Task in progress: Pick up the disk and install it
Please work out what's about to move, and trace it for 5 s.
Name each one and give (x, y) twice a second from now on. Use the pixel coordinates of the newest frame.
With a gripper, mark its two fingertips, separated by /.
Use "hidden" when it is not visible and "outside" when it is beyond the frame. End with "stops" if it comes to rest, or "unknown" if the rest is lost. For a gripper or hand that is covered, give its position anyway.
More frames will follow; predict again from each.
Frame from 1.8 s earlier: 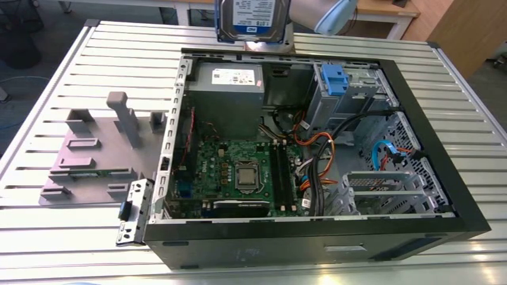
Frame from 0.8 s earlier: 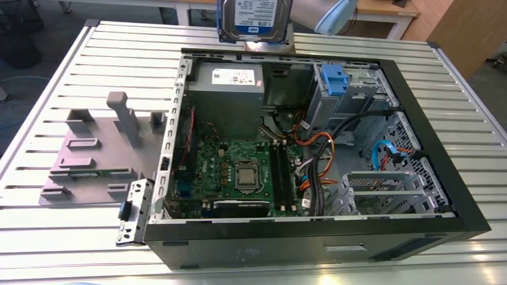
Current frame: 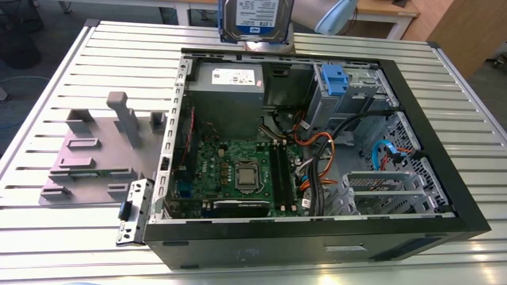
hard disk in blue caddy: (256, 14) (257, 15) (258, 15) (258, 15) (260, 15) (261, 15) (262, 15) (263, 15) stops

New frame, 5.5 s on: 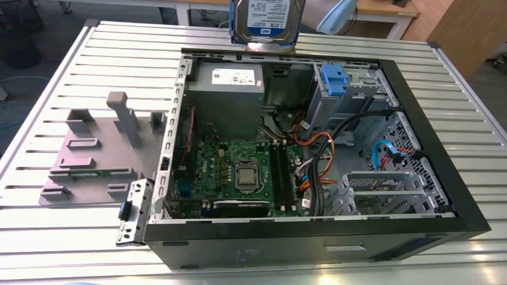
hard disk in blue caddy: (267, 16) (268, 16) (269, 17) (269, 18) (269, 18) (270, 20) (271, 22) stops

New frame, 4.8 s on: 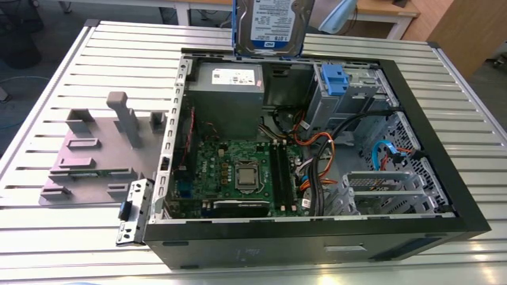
gripper: outside outside outside outside outside outside outside outside outside outside/(259, 1) outside/(259, 2)

